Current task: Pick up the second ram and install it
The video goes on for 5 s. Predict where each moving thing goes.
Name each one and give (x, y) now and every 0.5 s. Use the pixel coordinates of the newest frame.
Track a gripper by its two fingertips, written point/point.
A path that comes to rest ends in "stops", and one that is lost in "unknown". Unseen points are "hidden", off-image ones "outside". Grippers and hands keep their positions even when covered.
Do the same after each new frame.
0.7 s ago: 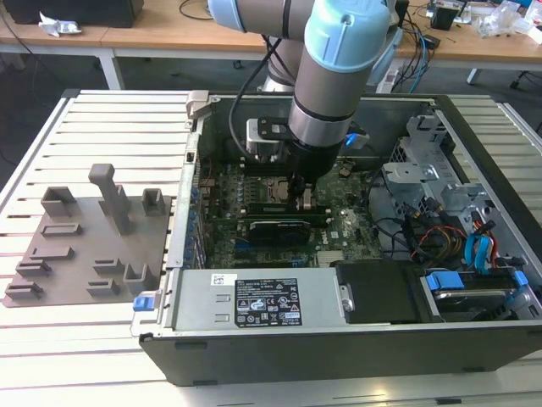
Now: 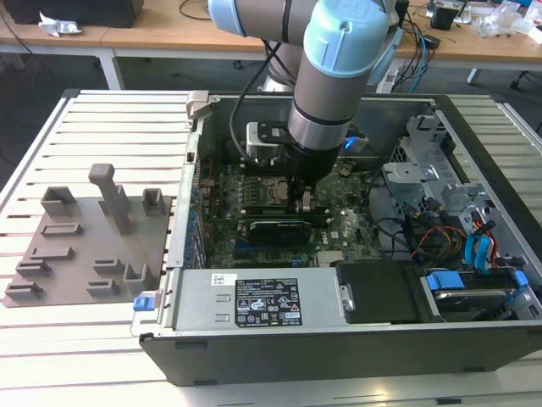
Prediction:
black robot gripper: (292, 213)/(305, 210) (293, 206)/(307, 203) (294, 199)/(309, 195) (295, 194)/(311, 189) (295, 194)/(311, 189) (309, 201)/(325, 197) (319, 202)/(335, 200) (321, 203)/(336, 200) (315, 205)/(330, 201) (297, 203)/(312, 200) (276, 205)/(290, 202)

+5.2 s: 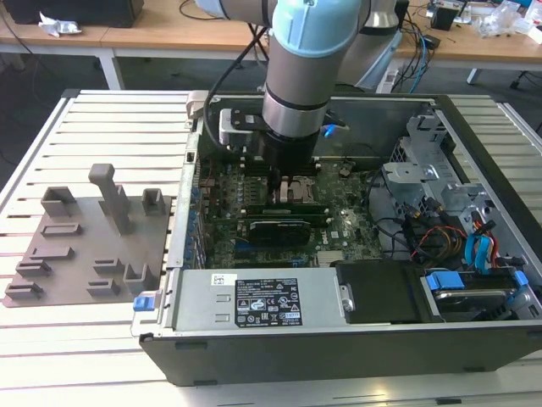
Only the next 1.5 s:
black robot gripper: (270, 205)/(284, 203) (268, 204)/(282, 201) (275, 199)/(289, 195) (286, 191)/(303, 186)

